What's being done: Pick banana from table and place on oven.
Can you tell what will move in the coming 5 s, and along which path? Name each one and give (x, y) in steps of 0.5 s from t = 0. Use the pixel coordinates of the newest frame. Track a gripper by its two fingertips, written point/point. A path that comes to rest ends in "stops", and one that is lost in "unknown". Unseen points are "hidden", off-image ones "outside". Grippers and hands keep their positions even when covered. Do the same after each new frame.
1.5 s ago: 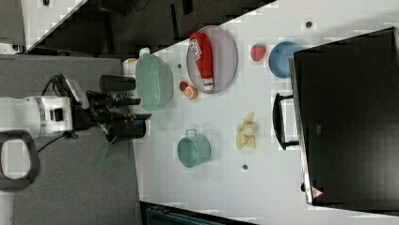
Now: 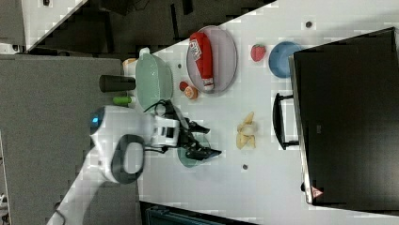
peeled plush banana: (247, 131) (247, 131) (247, 131) (242, 130) (237, 130) (221, 130) (162, 128) (179, 130) (246, 135) (313, 141) (334, 144)
black robot gripper: (209, 130)/(221, 152) (220, 126)/(233, 147) (230, 122)/(244, 143) (229, 125)/(241, 141) (227, 129)/(238, 139) (215, 131)/(224, 137) (156, 129)/(166, 137) (172, 134)/(183, 142) (238, 142)/(249, 152) (303, 151)/(314, 161) (280, 141)/(297, 157)

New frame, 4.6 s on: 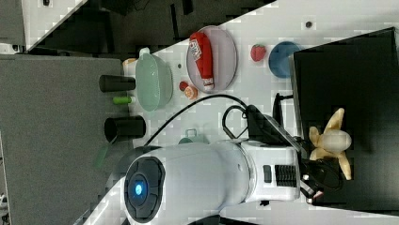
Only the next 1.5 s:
black robot gripper: (322, 154)/(333, 163) (264, 136)/(283, 155) (204, 122)/(230, 148) (134, 134)/(149, 162)

